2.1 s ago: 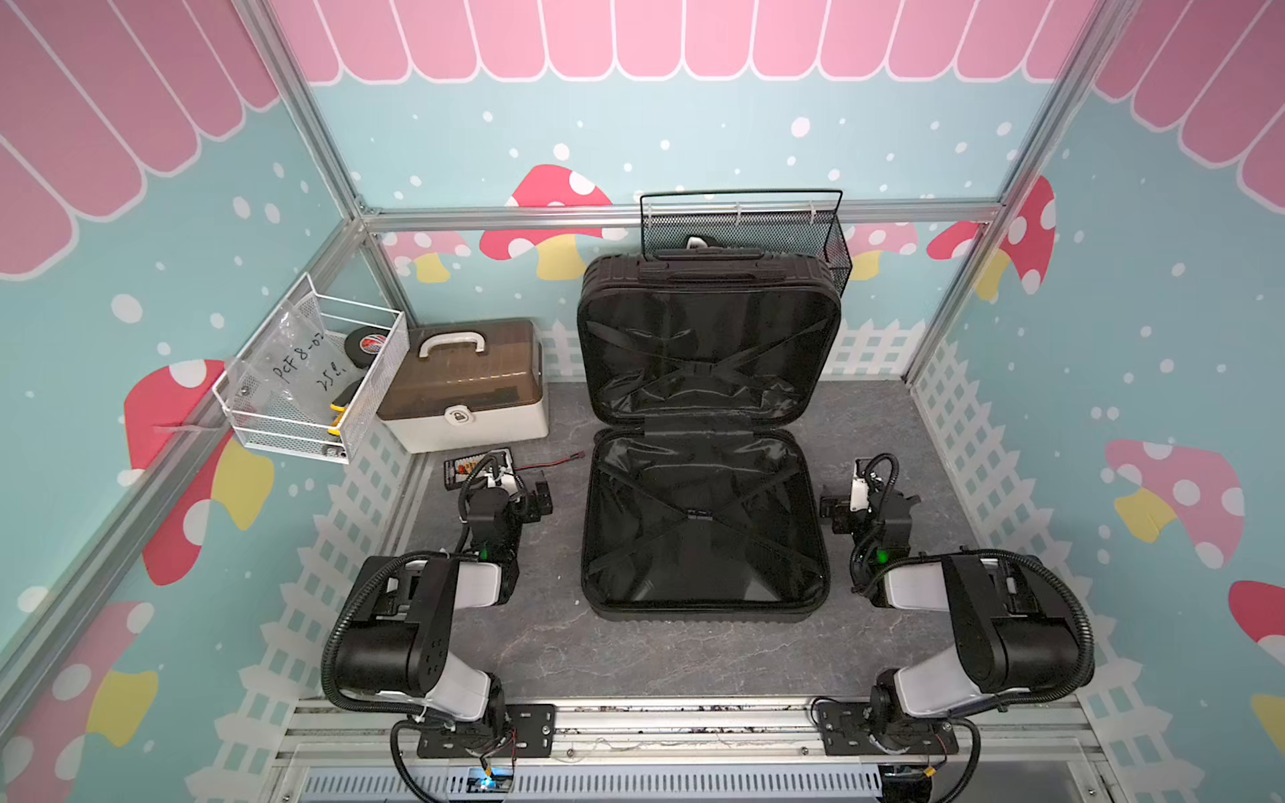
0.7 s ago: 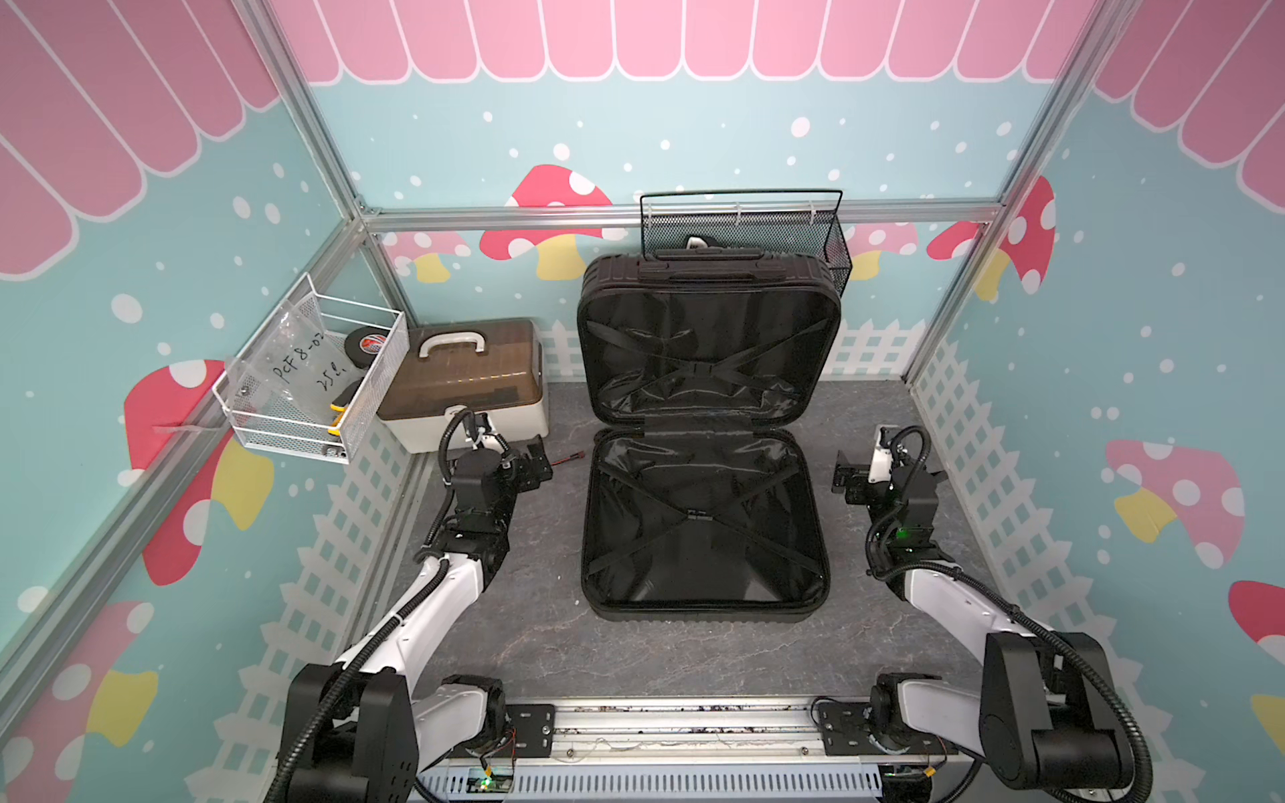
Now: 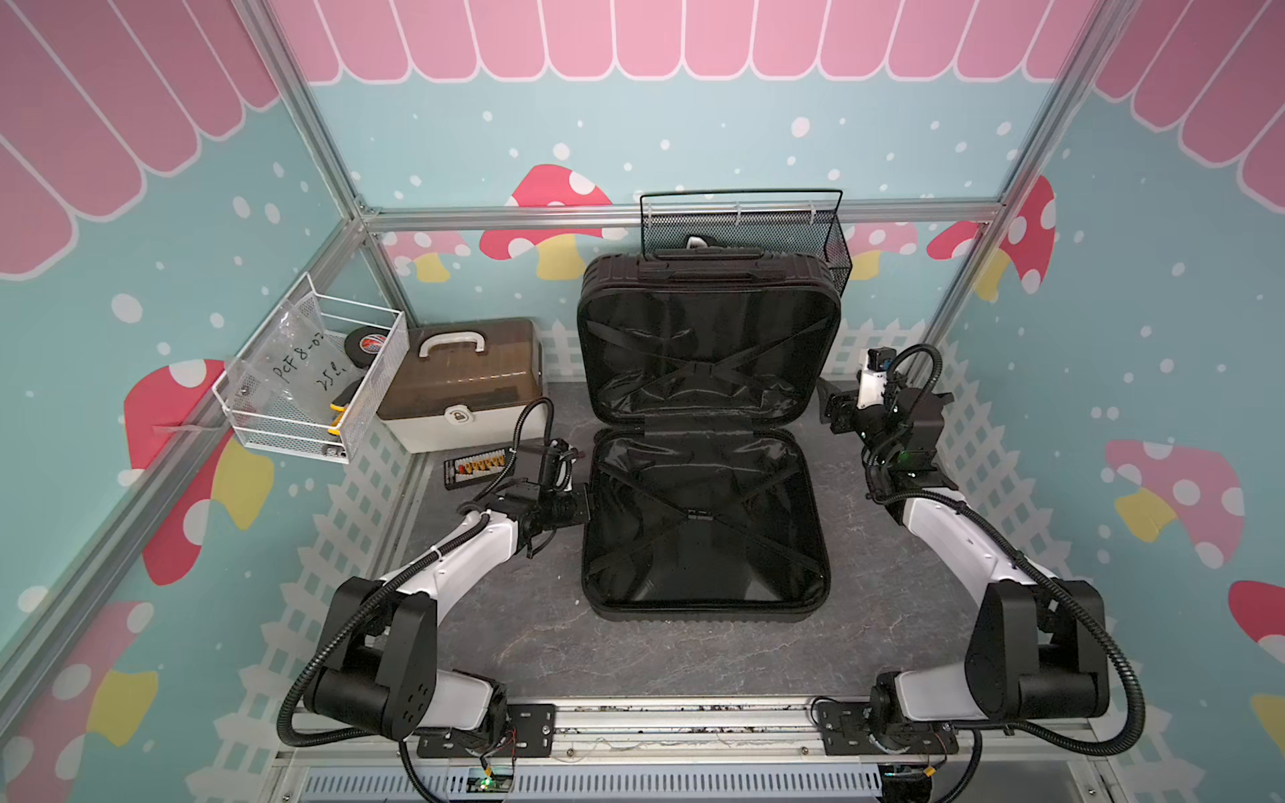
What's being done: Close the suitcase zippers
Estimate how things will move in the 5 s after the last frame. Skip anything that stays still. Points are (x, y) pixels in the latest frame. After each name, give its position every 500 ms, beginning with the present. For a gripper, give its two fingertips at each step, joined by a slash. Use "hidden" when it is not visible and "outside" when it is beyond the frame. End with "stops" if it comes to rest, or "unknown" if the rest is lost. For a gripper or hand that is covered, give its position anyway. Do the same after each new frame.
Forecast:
black hard-shell suitcase: (707, 438) (706, 437) (705, 437) (705, 444) (709, 480) (719, 488) (727, 490) (726, 491) (710, 489) (685, 481) (669, 478)
robot's left gripper: (586, 504)/(600, 502) (592, 502)/(595, 502) (592, 500)/(595, 500) (589, 496)/(592, 495) (590, 496)/(592, 495) (582, 479)/(592, 476) (541, 446)/(563, 440) (542, 484)/(569, 478) (572, 537)/(604, 534) (596, 519)/(633, 510) (614, 531)/(650, 513)
robot's right gripper: (820, 379)/(858, 375) (820, 356)/(843, 352) (818, 348)/(835, 344) (826, 365)/(828, 364) (831, 425)/(836, 424) (835, 487)/(864, 486) (859, 525)/(894, 533) (885, 509)/(923, 523) (832, 502)/(868, 505) (794, 518)/(827, 514) (783, 518)/(817, 511)

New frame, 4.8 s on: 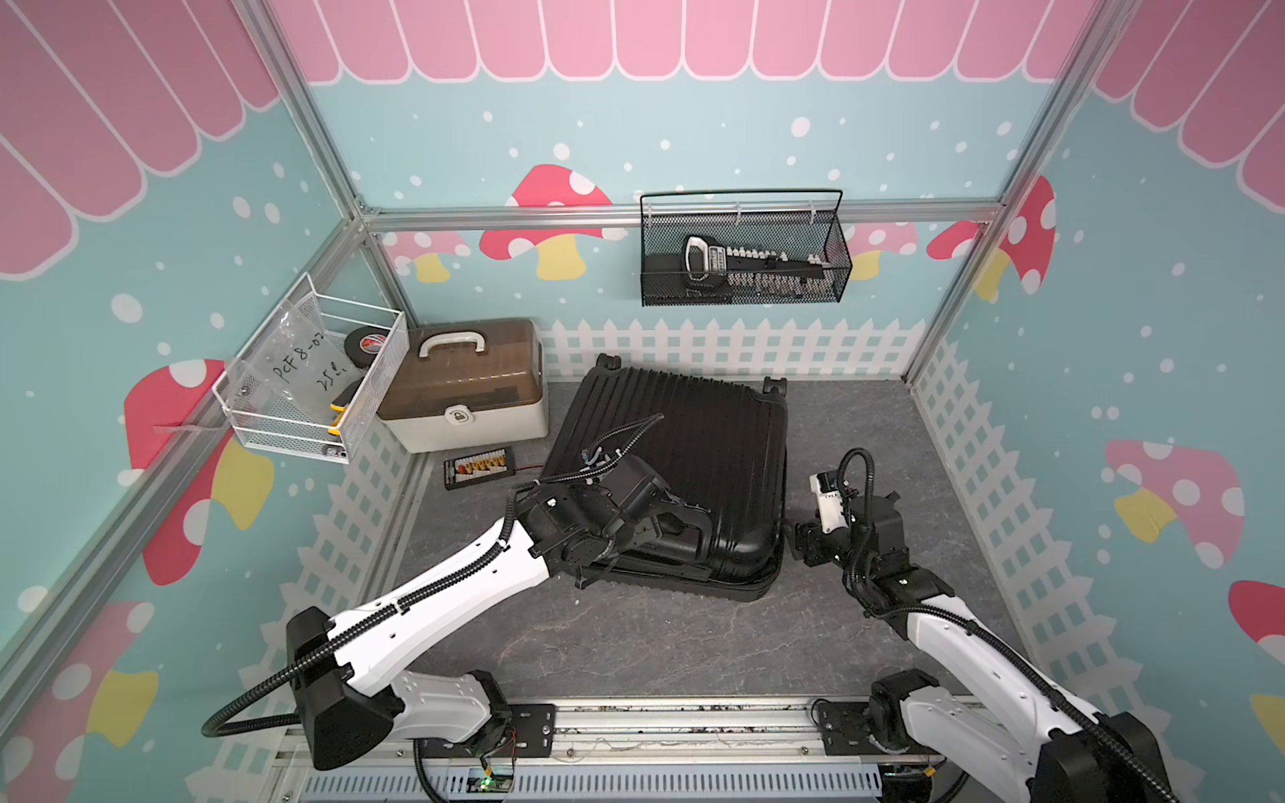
black hard-shell suitcase: (669, 478) (669, 478) (669, 478) (708, 489) (722, 492) (719, 492) (693, 482) (663, 464) (657, 458) stops
robot's left gripper: (613, 529)/(649, 515) (614, 540)/(645, 520) (616, 549)/(646, 527) (616, 511)/(631, 504) (613, 460)/(626, 459) (611, 471)/(632, 470) (594, 451)/(606, 449) (559, 429)/(572, 427) stops
robot's right gripper: (782, 521)/(815, 514) (788, 501)/(823, 494) (799, 479)/(838, 472) (822, 450)/(868, 443) (816, 458)/(860, 451) (798, 469)/(838, 463) (826, 464)/(869, 463) (821, 513)/(859, 514) (793, 535)/(815, 533) (771, 531)/(784, 525) (759, 536)/(769, 528)

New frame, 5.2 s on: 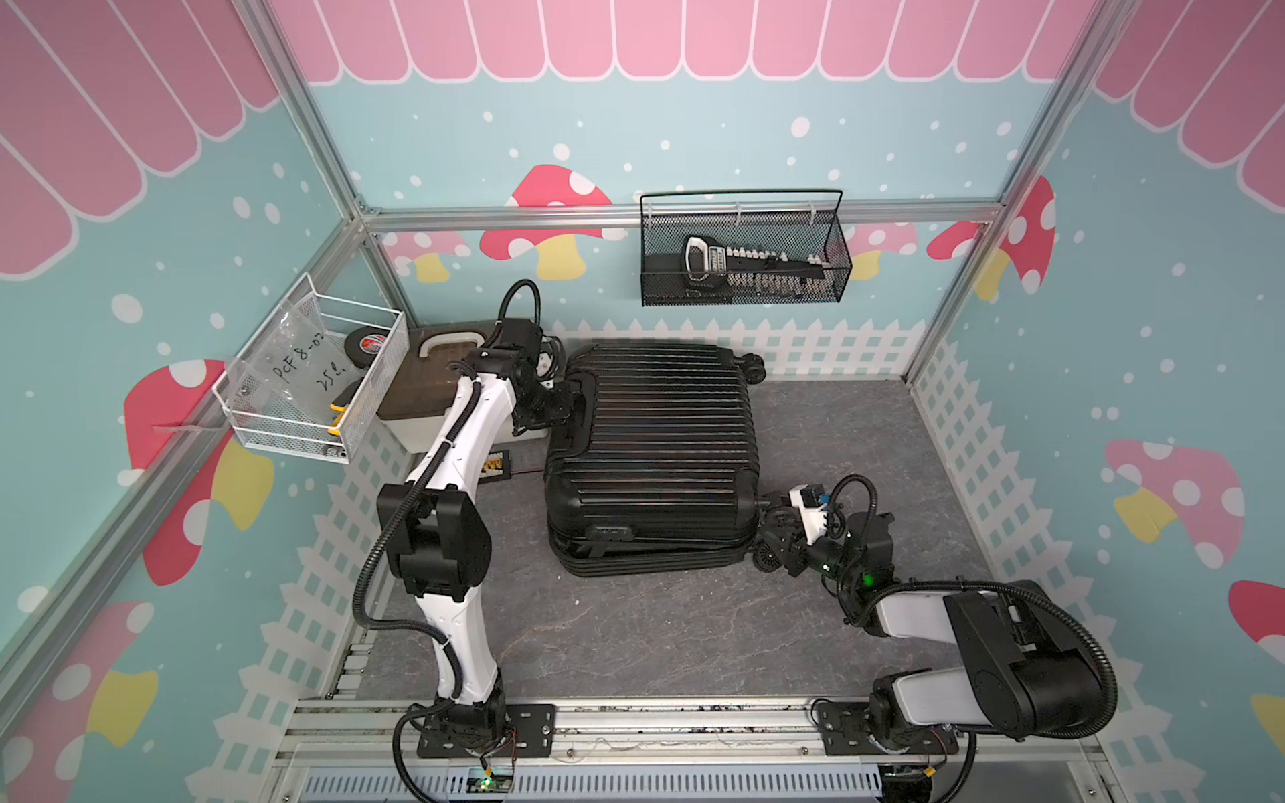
robot's left gripper: (560, 421)/(572, 418) (561, 416)/(572, 415) (561, 416)/(573, 414) (562, 408)/(573, 407) (561, 403)/(572, 402) (562, 404)/(574, 403) (563, 405)/(574, 403) (563, 404)/(575, 403) (563, 402)/(575, 401) (562, 401)/(574, 400) (555, 394)/(585, 392)
robot's right gripper: (759, 527)/(766, 523) (755, 528)/(756, 528) (756, 542)/(772, 530) (745, 540)/(759, 527) (737, 544)/(740, 539) (758, 537)/(770, 529) (752, 532)/(768, 517) (741, 531)/(751, 515) (739, 525)/(742, 520) stops

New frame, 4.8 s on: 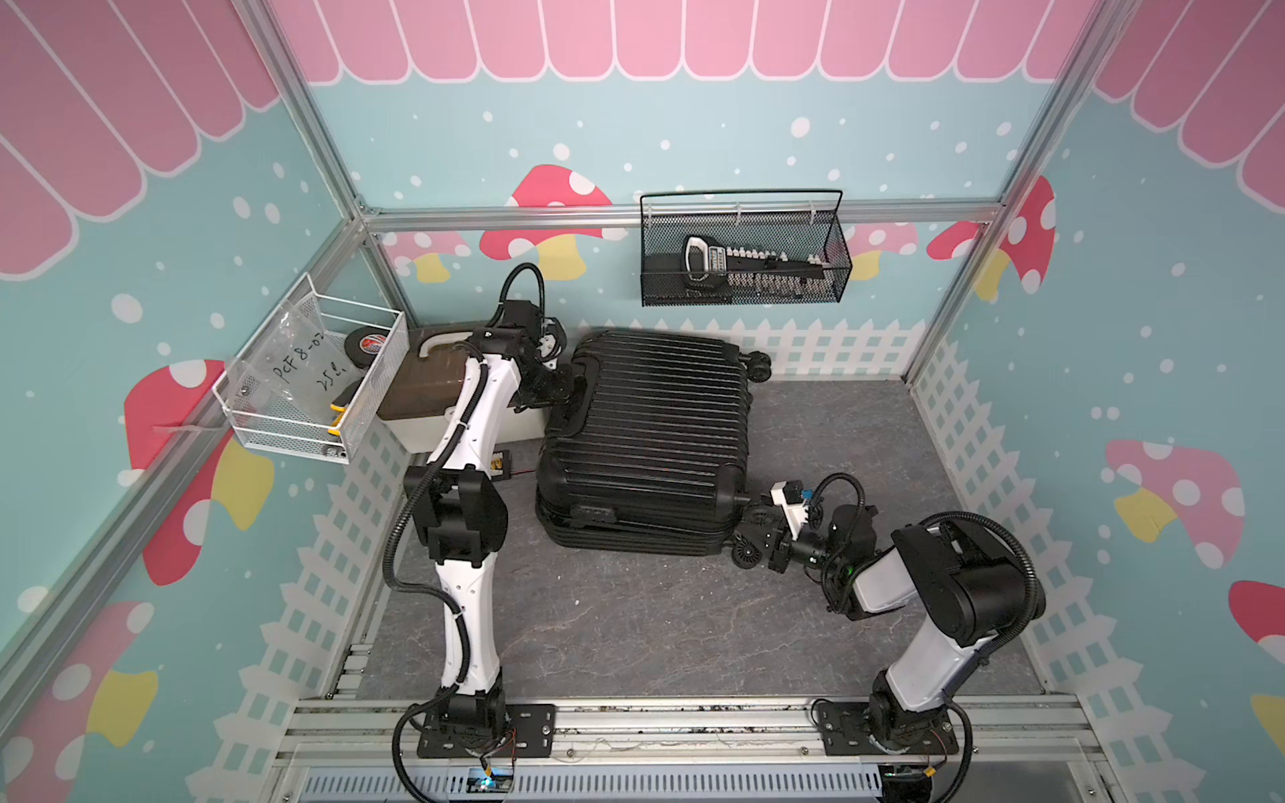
robot's left gripper: (560, 401)/(577, 399) (633, 408)/(662, 434) (685, 455)/(696, 512) (700, 459)/(710, 508) (715, 454)/(726, 497) (736, 452)/(747, 488) (720, 434)/(739, 472) (618, 371)/(660, 382) (538, 423)/(578, 413) stops
robot's right gripper: (739, 525)/(739, 524) (740, 524)/(741, 524) (740, 525)/(741, 525) (741, 528)/(742, 528) (749, 528)/(749, 527) (746, 532)/(747, 532) (745, 544)/(747, 541) (751, 530)/(770, 518) (738, 522)/(757, 511) (733, 510)/(750, 502) (740, 508)/(744, 506)

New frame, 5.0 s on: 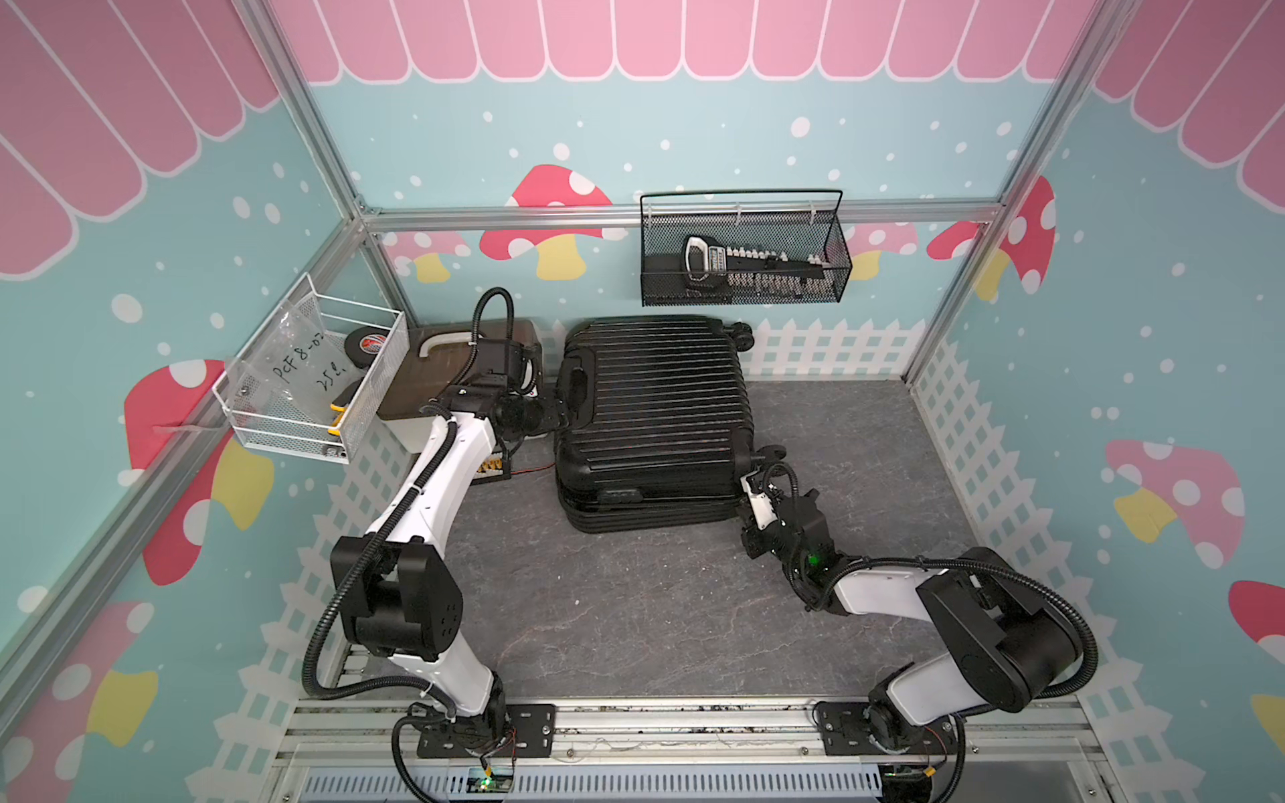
black hard-shell suitcase: (657, 424) (655, 425) (655, 426) (657, 430) (661, 438) (661, 438) (665, 441) (689, 442) (715, 443) (727, 444) (731, 446)
robot's left gripper: (537, 422)/(571, 412) (545, 418)/(574, 410) (552, 413)/(576, 406) (566, 411)/(577, 408) (563, 427)/(574, 424) (563, 427)/(574, 424) (567, 430)/(579, 426) (594, 423)/(605, 417) (620, 432)/(630, 424) (630, 442)/(639, 432) (632, 429)/(669, 437)
robot's right gripper: (740, 508)/(744, 506) (738, 515)/(741, 513) (736, 521)/(738, 520) (740, 526)/(743, 524) (746, 525)/(766, 515) (747, 528)/(762, 520) (753, 528)/(754, 527) (742, 538)/(743, 538) (720, 543)/(720, 542) (690, 555)/(691, 554) (722, 564)/(722, 563)

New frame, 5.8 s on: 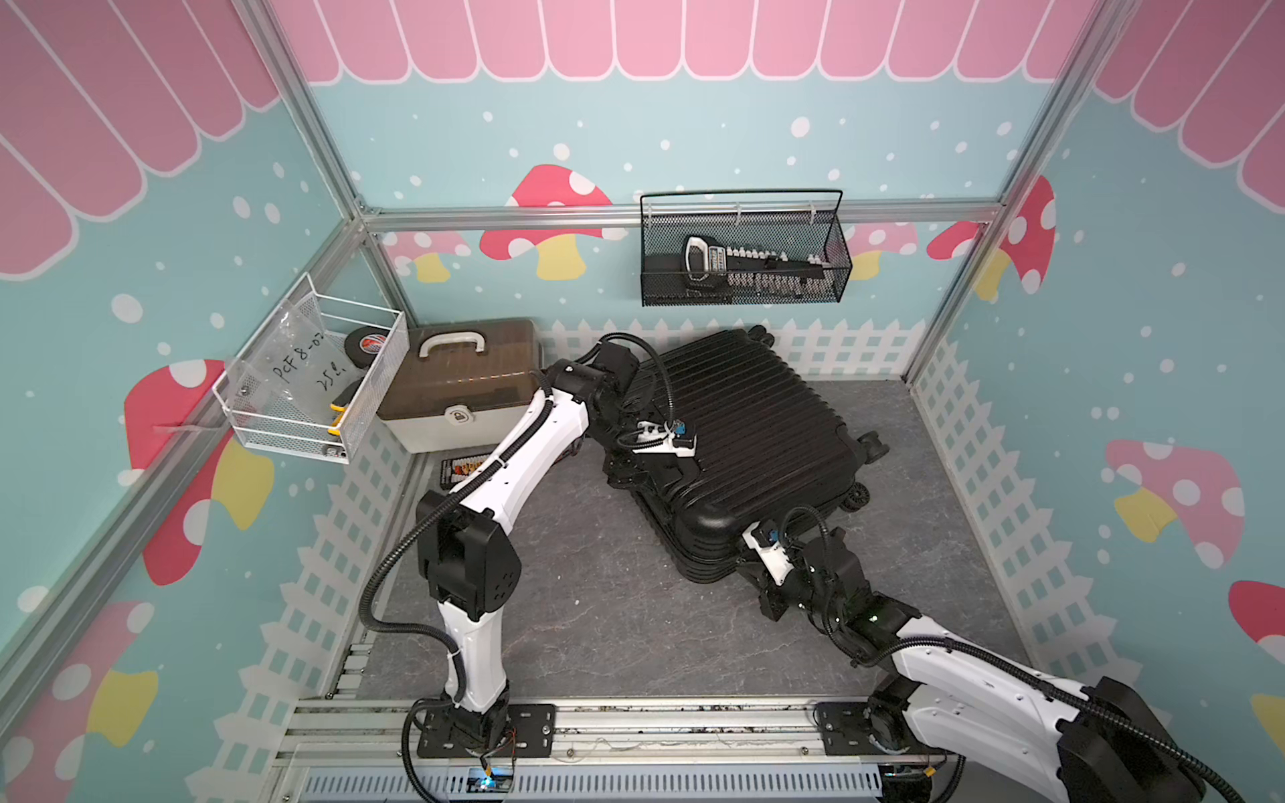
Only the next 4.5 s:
black hard-shell suitcase: (739, 448) (729, 446) (708, 450) (702, 449) stops
robot's left gripper: (662, 452)/(654, 492) (674, 473)/(665, 492) (661, 476)/(653, 504) (659, 483)/(654, 495) (668, 483)/(665, 497) (683, 492)/(683, 506) (706, 495)/(711, 508) (721, 494)/(728, 506) (746, 483)/(754, 493) (756, 474)/(765, 482)
robot's right gripper: (739, 567)/(740, 567) (758, 560)/(759, 559) (769, 555)/(770, 555) (768, 556)/(769, 556) (759, 563)/(760, 563) (757, 557)/(758, 557) (752, 549)/(753, 548) (744, 545)/(745, 544) (732, 547)/(733, 546) (723, 553)/(723, 552)

